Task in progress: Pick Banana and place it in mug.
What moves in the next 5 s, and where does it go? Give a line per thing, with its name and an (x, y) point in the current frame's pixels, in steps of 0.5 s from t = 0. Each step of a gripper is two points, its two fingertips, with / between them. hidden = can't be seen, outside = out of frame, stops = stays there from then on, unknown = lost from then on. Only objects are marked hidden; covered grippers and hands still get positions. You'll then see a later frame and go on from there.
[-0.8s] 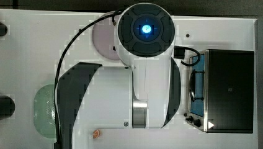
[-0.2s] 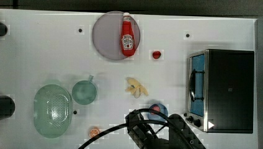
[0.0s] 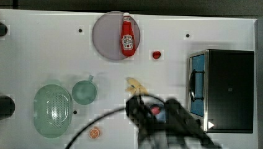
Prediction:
gripper: (160, 131)/(138, 105) (147, 100)/(131, 87) (144, 99)/(126, 94) (143, 98)/(127, 96) (140, 90)/(130, 90) (140, 94)/(133, 94) (146, 89)/(136, 88) (118, 92)/(106, 90) (79, 112)/(69, 109) (81, 100)/(74, 96) (87, 98)/(77, 92)

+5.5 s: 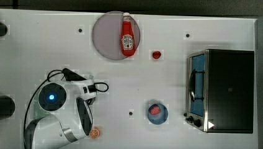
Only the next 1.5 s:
gripper: (88, 98)/(71, 88) (107, 90)/(89, 73) (152, 97)/(136, 72) (161, 97)/(146, 72)

